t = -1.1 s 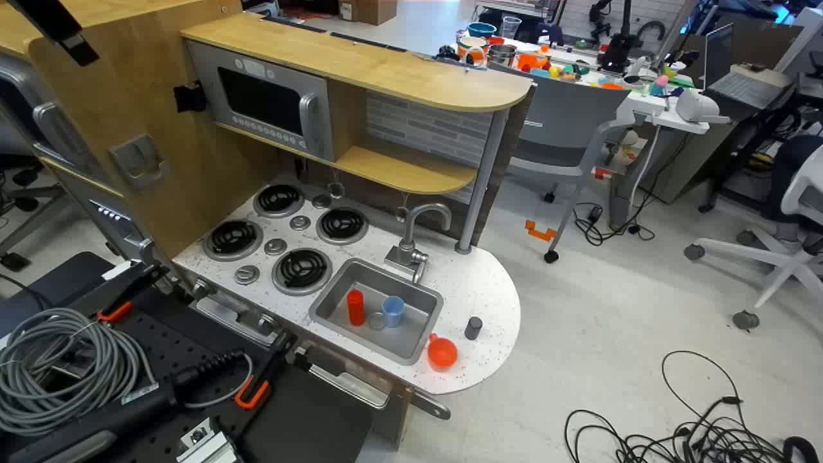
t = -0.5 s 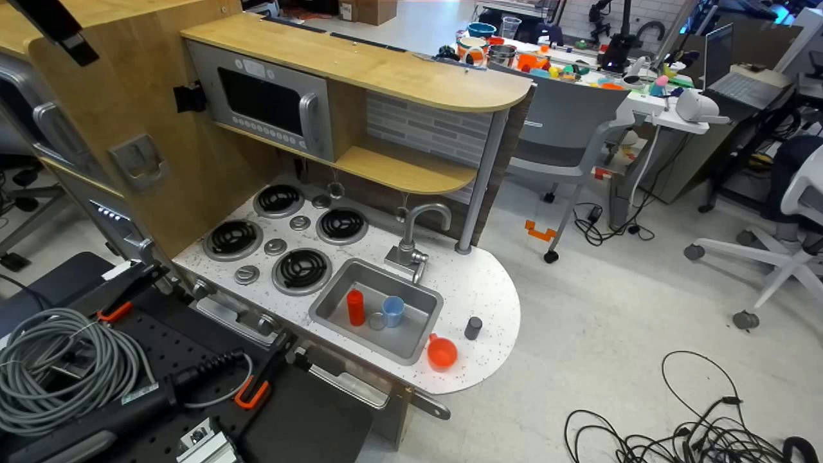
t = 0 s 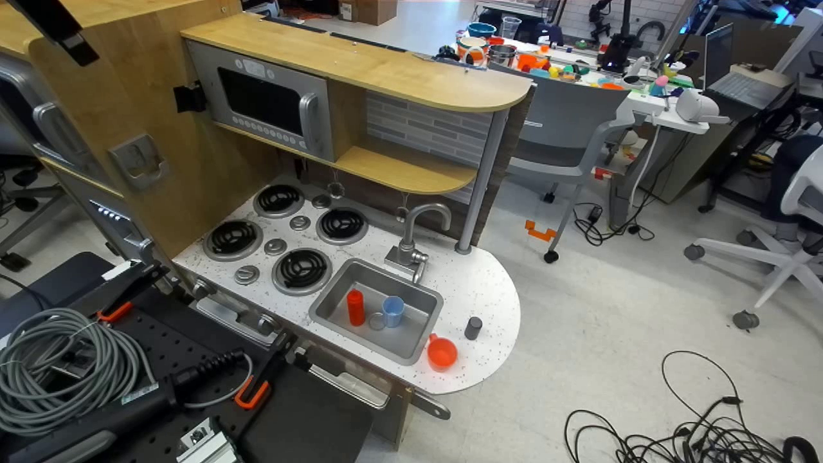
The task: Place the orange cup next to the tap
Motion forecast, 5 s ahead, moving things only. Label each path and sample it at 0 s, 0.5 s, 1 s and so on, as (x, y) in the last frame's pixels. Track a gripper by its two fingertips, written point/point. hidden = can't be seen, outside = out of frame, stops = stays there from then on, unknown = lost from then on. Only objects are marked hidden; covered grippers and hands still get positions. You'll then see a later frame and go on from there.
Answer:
gripper: (90, 57)/(48, 19) (105, 64)/(61, 26) (218, 100)/(170, 62) (335, 203)/(290, 164) (397, 280)/(352, 241) (419, 297)/(372, 262) (443, 327)/(391, 307) (463, 359)/(411, 349) (453, 357)/(405, 359) (443, 359)/(398, 365) (433, 362)/(399, 369)

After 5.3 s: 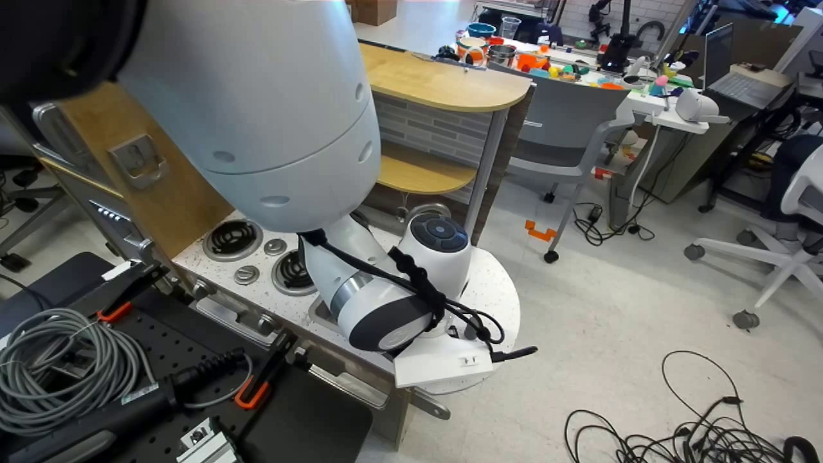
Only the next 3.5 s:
gripper: (423, 360)/(406, 363) (435, 338)/(433, 339) (450, 297)/(448, 297) (471, 280)/(469, 279) (457, 276)/(456, 276) (453, 284)/(451, 283) (456, 293)/(443, 288) (455, 265)/(422, 254)

